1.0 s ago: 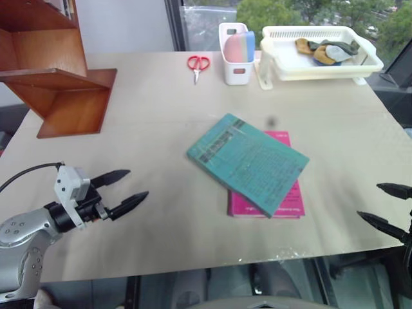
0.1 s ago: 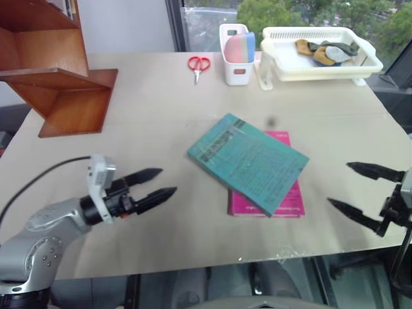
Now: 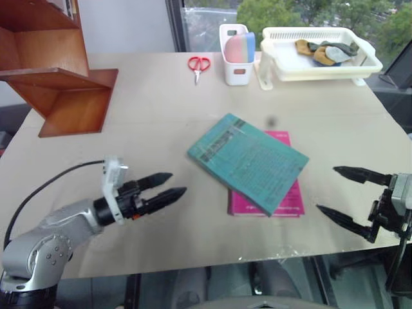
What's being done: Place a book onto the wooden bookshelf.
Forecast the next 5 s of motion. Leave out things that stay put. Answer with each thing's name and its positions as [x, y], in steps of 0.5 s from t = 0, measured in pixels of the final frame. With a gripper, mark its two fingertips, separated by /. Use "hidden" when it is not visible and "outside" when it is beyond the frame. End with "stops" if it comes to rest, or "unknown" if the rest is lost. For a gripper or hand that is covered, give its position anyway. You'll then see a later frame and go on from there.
teal book: [248, 161] [248, 161] [250, 160] [251, 157] [198, 94] [119, 59] [63, 45] [42, 56] [43, 57] [47, 57] [42, 57]
left gripper: [173, 174]/[187, 188] [216, 171]/[214, 179] [236, 164]/[232, 180] [232, 161]/[230, 170] [185, 109]/[182, 118] [98, 57]/[97, 72] [39, 31]/[39, 49] [23, 44]/[24, 62] [53, 44]/[63, 70] [92, 44]/[113, 79] [149, 80]/[174, 107]
right gripper: [333, 168]/[315, 205] [305, 171]/[291, 217] [302, 178]/[289, 223] [323, 191]/[308, 236] [330, 194]/[317, 237] [292, 119]/[274, 168] [265, 57]/[243, 109] [260, 48]/[238, 99] [260, 67]/[240, 113] [262, 90]/[245, 131] [270, 112]/[254, 144]

